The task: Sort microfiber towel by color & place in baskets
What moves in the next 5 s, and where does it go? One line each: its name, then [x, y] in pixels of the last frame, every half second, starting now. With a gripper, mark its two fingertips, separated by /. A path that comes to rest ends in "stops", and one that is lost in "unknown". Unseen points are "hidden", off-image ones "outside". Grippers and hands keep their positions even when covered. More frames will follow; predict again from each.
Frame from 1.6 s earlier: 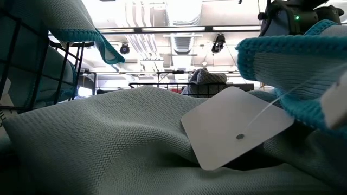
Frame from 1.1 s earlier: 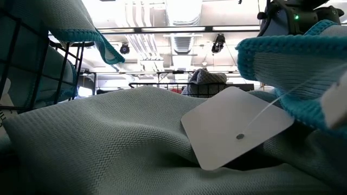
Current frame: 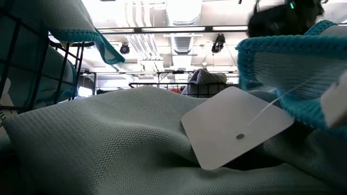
teal microfiber towel: [263, 95] [222, 55] [181, 16] hidden hidden hidden [95, 2] [84, 2] [72, 10] [59, 19] [51, 24]

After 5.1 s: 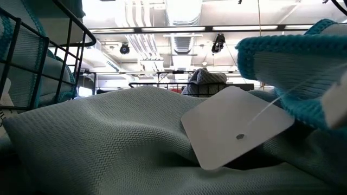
teal towel with large white tag: [192, 130] [192, 130] [192, 130] [192, 130] [192, 130] [192, 130] [192, 130] [192, 130] [193, 133] [194, 138] [197, 137]
right gripper: outside outside outside outside [229, 14]/[266, 8] [229, 46]/[264, 40] [227, 81]/[260, 76] [221, 90]/[255, 85] [226, 112]/[265, 113] [236, 142]/[279, 149] [249, 144]/[268, 147]

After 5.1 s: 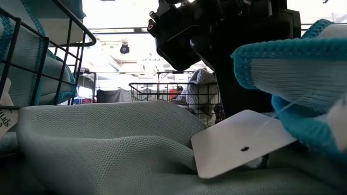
teal towel with large white tag: [197, 136] [198, 92] [142, 53] [86, 14] [82, 14] [77, 19] [67, 15] [61, 12] [59, 13] [52, 17] [52, 17]
teal microfiber towel: [51, 24] [51, 24] [51, 24] [51, 24] [51, 24] [51, 24] [51, 24] [51, 24] [50, 27] [43, 37] [43, 37]
right gripper: [252, 144]/[266, 146] [241, 73]/[254, 75] outside outside outside outside outside outside outside outside outside

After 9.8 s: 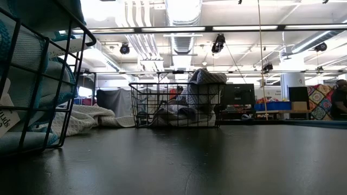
left gripper: outside outside outside outside [74, 71]/[58, 66] [85, 76]/[66, 72] [87, 83]/[69, 80] [85, 95]/[68, 92] [84, 105]/[68, 103] [85, 114]/[69, 113] [85, 120]/[70, 120]

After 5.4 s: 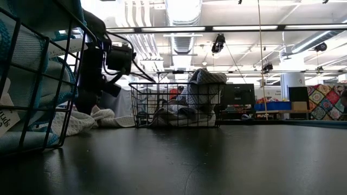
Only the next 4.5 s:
gray waffle towel: [101, 119] [101, 119] [101, 119] [100, 118] [102, 115] [110, 101] [119, 87] [127, 70] [152, 46] [161, 43]
left gripper: [85, 122]/[72, 122] [84, 123]/[76, 123] [83, 123]/[79, 123] [83, 121]/[79, 121] [90, 109]/[87, 109] [113, 77]/[110, 76] [135, 45]/[132, 44] [144, 9]/[141, 8] outside outside

